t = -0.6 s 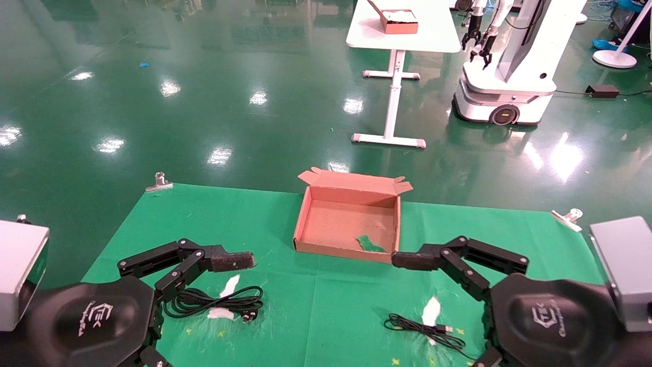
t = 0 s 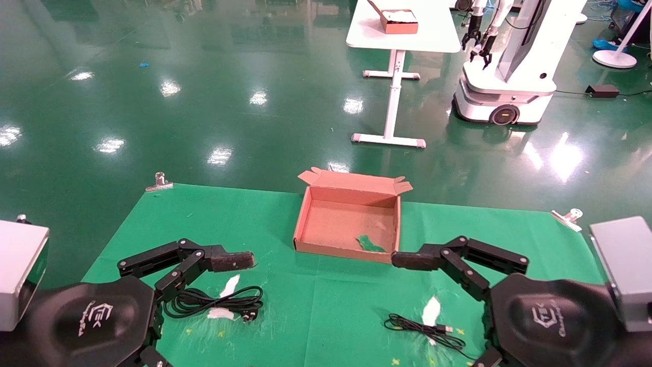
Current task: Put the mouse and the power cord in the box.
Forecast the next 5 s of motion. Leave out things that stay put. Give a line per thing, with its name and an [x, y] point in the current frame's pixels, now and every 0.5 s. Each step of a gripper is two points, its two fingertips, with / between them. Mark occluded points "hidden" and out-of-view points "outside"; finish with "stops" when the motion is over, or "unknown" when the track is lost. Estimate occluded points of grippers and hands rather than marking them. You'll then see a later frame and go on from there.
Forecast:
black bundled power cord: [214, 303] [214, 303] [214, 303] [214, 303] [214, 303] [214, 303] [215, 303] [215, 303] [216, 299] [213, 230] [268, 103]
black wired mouse: [509, 348] [509, 348] [509, 348] [509, 348] [509, 348] [509, 348] [509, 348] [509, 347] [509, 347] [479, 300] [390, 234]
robot's left gripper: [246, 365]/[245, 274] [253, 366]/[252, 282] [254, 360]/[258, 302] [224, 332]/[230, 290] [210, 317]/[214, 278] [203, 315]/[207, 277] [205, 312]/[209, 280] [209, 304]/[211, 287] [209, 296]/[209, 290] [212, 237]/[211, 233] [261, 119]/[259, 116]
robot's right gripper: [398, 348]/[403, 261] [405, 352]/[410, 272] [429, 346]/[433, 291] [438, 337]/[436, 293] [435, 339]/[431, 296] [440, 343]/[436, 301] [437, 340]/[434, 304] [434, 331]/[432, 311] [432, 322]/[431, 316] [443, 252]/[443, 248] [385, 178]/[386, 175]

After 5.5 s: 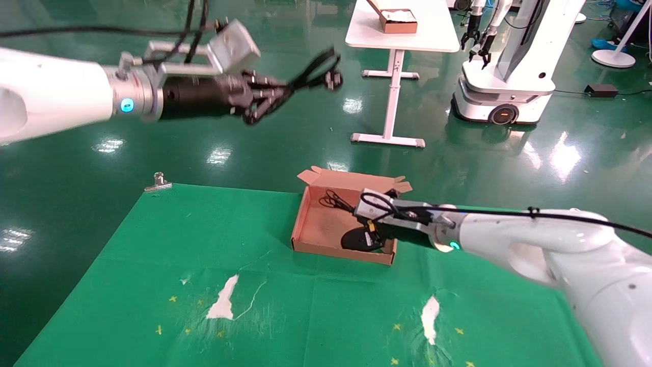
black bundled power cord: [293, 87] [302, 133] [341, 198] [365, 189] [356, 188] [345, 205] [339, 216] stops
robot's left gripper: [283, 101]/[281, 98] [295, 144]/[294, 141] [327, 198]/[326, 195] [342, 190]/[341, 186] [344, 167]/[343, 163] [347, 180]/[343, 169] [349, 227]/[337, 203] [342, 257]/[323, 221] [311, 285]/[294, 234] [252, 355]/[249, 268] outside/[241, 278]
robot's right gripper: [362, 205]/[363, 202] [380, 202]/[382, 197] [436, 147]/[444, 127] [530, 108]/[550, 61] [572, 125]/[593, 64] [557, 142]/[577, 82] [504, 175]/[520, 117] [456, 220]/[469, 160] [420, 275]/[431, 207] [399, 343]/[405, 258] [397, 358]/[401, 267]

